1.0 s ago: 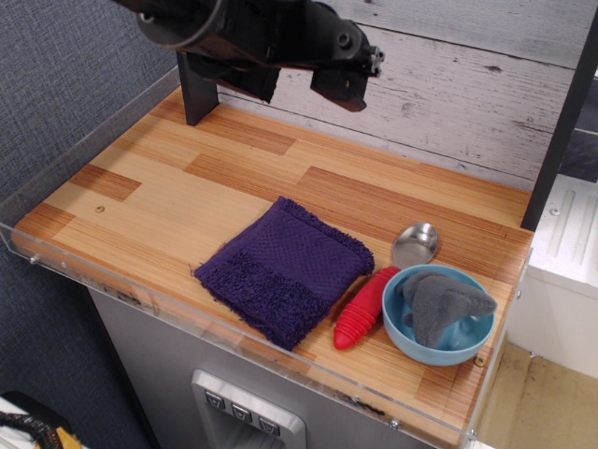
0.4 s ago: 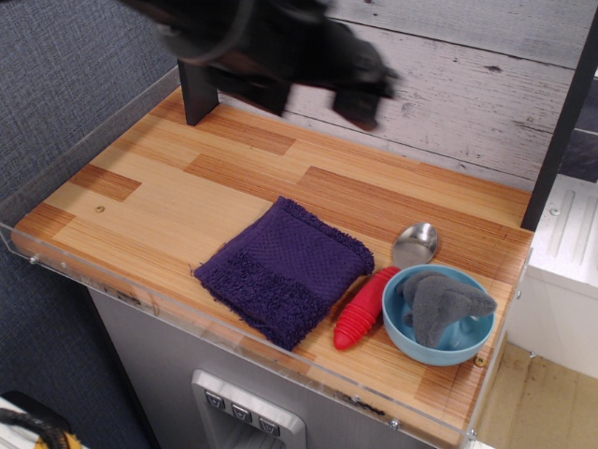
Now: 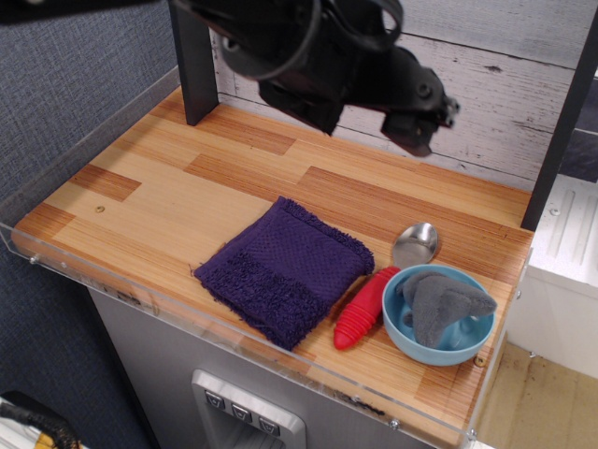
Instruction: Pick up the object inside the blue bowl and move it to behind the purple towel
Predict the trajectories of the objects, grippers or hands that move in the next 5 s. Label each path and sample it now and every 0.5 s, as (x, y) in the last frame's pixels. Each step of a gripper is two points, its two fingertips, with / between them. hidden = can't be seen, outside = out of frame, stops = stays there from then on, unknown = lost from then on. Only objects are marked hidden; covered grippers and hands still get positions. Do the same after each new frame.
gray plush dolphin: (439, 305) (439, 305) (439, 305) (439, 305) (439, 305) (441, 302) (443, 298) (446, 276) (455, 178) (388, 91) (309, 52)
black robot gripper: (329, 133)/(422, 154) (361, 196)/(449, 219) (384, 251)/(465, 278) (385, 282)/(461, 313) (389, 302)/(462, 335) (398, 305)/(459, 332) (407, 309)/(455, 330) (416, 293)/(454, 309) (422, 203)/(462, 218) (361, 112)/(398, 122) (285, 71)/(321, 77)

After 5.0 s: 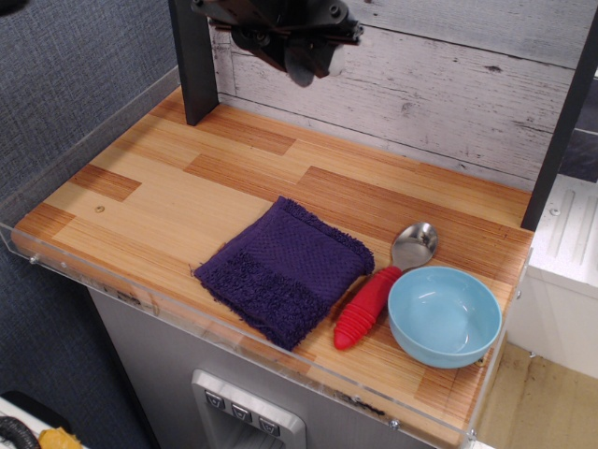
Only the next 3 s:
gray plush dolphin: (309, 52) (301, 80) (328, 109) (340, 144) (347, 150) stops
black robot gripper: (285, 71)/(321, 77) (283, 101)/(314, 105) (309, 129)/(338, 134) (322, 167)/(350, 171) (322, 178)/(364, 181) (321, 166)/(370, 170) (314, 108)/(370, 109)

